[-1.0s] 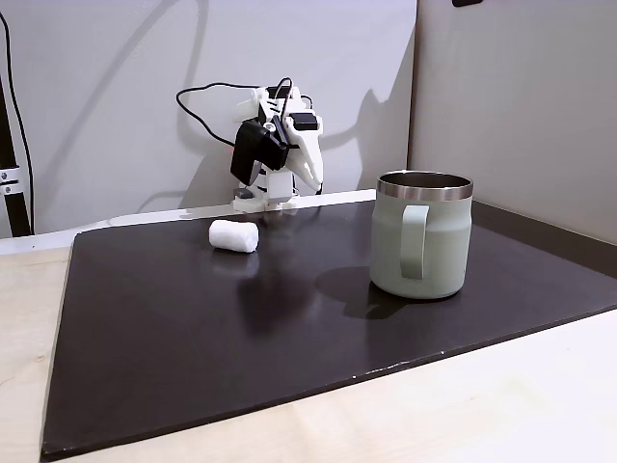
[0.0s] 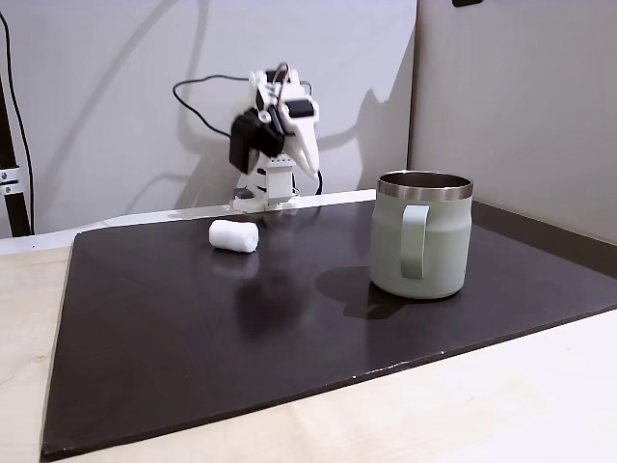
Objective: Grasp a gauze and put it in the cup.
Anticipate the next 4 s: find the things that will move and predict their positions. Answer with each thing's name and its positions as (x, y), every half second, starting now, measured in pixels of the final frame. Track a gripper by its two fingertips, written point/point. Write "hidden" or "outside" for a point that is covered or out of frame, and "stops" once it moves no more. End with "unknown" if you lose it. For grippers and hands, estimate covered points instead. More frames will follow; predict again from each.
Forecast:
white gauze roll: (233, 236) (233, 236) (233, 236) (237, 231) (240, 226) (244, 221) (299, 187) (354, 153) (387, 133)
white robot gripper: (314, 177)/(316, 172) (267, 157)/(271, 151) (235, 180)/(250, 184) (236, 198)/(249, 199) (237, 216)/(248, 214) (238, 233)/(248, 230) (296, 201)/(300, 197) (354, 168)/(352, 165) (389, 149)/(383, 146)

